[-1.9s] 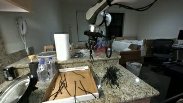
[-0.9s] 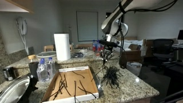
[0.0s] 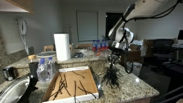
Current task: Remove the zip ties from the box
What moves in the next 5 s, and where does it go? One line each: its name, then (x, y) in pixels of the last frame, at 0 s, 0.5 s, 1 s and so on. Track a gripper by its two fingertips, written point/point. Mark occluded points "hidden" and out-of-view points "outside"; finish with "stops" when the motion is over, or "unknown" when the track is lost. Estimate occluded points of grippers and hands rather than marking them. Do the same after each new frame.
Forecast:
gripper: (111, 67)/(111, 67) (112, 68)/(109, 67) (111, 67)/(104, 64) (108, 64)/(99, 61) (94, 64)/(84, 62) (80, 68)/(69, 68) (71, 76)/(59, 77) (69, 80)/(58, 81) (68, 85)/(58, 85) (65, 84)/(59, 84) (63, 84)/(62, 84)

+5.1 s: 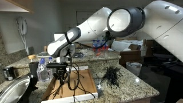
black zip tie bunch: (61, 89) (60, 88) (59, 84) (66, 79) (79, 73) (96, 68) (105, 68) (110, 72) (110, 74) stops
gripper: (63, 84)/(62, 84) (62, 83)/(61, 83) (62, 77)/(60, 77) (68, 72)/(67, 72) (85, 65)/(84, 65) (103, 61)/(102, 61) (114, 62)/(113, 62) (115, 67)/(113, 66) (116, 66)/(110, 64) (114, 63)/(105, 60) (111, 61)/(100, 61)

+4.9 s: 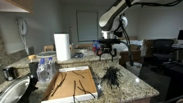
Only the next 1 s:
gripper: (112, 61)/(101, 61) (111, 57)/(100, 59) (110, 56)/(99, 61)

